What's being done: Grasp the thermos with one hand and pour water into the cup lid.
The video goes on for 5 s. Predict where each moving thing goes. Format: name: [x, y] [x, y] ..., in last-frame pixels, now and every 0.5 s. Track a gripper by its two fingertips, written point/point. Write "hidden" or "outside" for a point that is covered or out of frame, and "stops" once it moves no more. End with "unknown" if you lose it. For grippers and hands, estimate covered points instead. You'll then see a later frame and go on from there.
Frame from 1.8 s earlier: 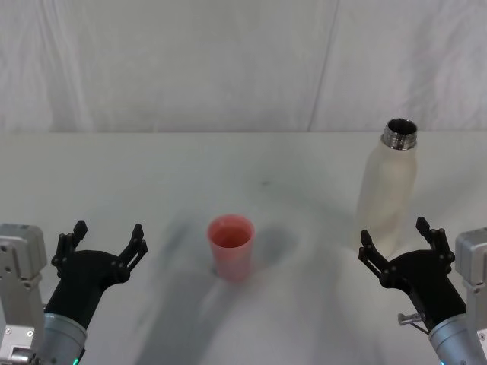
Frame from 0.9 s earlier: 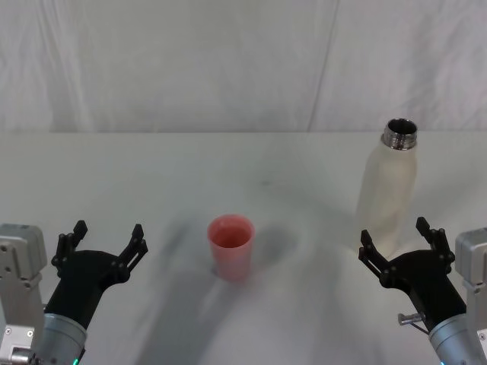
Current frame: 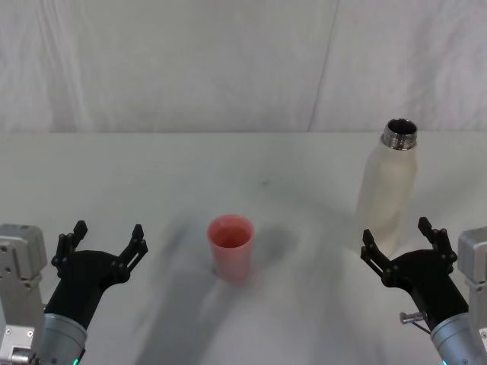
white thermos bottle: [387, 190] [387, 190] [387, 190] [387, 190] [387, 190] [387, 190] [387, 190] [387, 190] [387, 187] [387, 183] [391, 169]
robot's right gripper: [367, 231]/[419, 221] [367, 221]/[419, 214] [369, 209]/[420, 205] [365, 206]/[415, 201] [364, 199]/[414, 194] [362, 193]/[411, 188] [361, 191]/[409, 185] [358, 188]/[406, 182] [359, 187]/[404, 181] [359, 183]/[405, 175] [364, 167]/[412, 156]

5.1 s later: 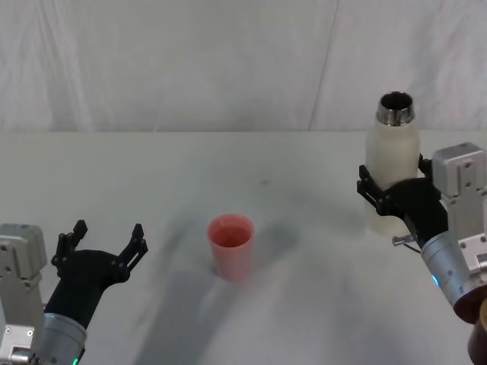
white thermos bottle: [392, 166] [368, 153] [342, 149] [322, 168] [320, 179] [318, 187] [314, 190] [310, 192] [310, 192] [313, 190] [315, 186]
robot's right gripper: [362, 167]/[411, 153] [339, 164]/[385, 136] [313, 164]/[352, 128] [298, 187]/[328, 148] [296, 200]/[319, 160] [302, 203]/[321, 164] [298, 207]/[312, 168] [296, 208]/[308, 169] [297, 208]/[306, 169] [300, 206]/[308, 168] [302, 203]/[309, 165]

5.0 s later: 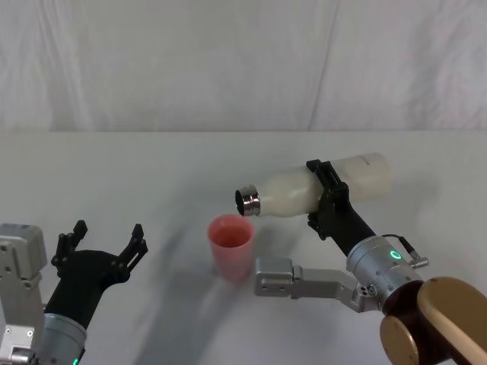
white thermos bottle: [315, 186] [316, 183] [314, 181] [311, 181] [310, 181] [310, 181] [312, 179] [315, 177] stops

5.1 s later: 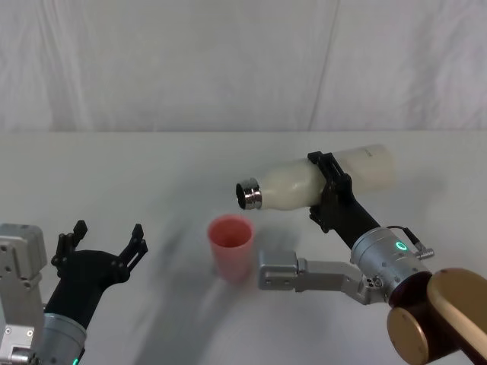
white thermos bottle: [317, 179] [318, 173] [324, 162] [333, 159] [344, 154] [357, 154] [368, 161] [378, 170] [387, 178] [391, 188] [390, 190]
robot's right gripper: [303, 196]/[311, 157] [301, 189]/[315, 149] [306, 178]/[326, 137] [311, 174]/[336, 133] [318, 167]/[354, 129] [332, 164]/[376, 133] [341, 168]/[390, 144] [352, 177]/[400, 158] [358, 182]/[404, 166] [362, 190]/[407, 177] [362, 189]/[406, 178]

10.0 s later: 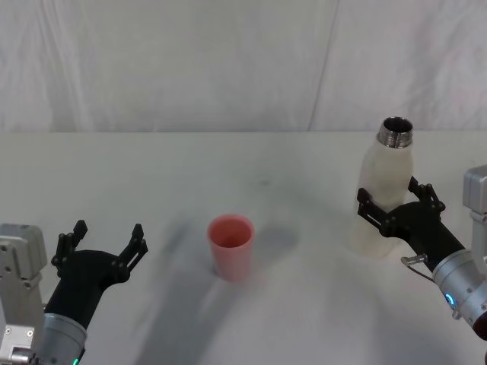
robot's right gripper: [360, 191]/[405, 180] [365, 195]/[411, 184] [374, 199]/[421, 188] [375, 215]/[422, 202] [355, 238]/[402, 224] [341, 257]/[387, 241] [334, 261]/[379, 246] stops

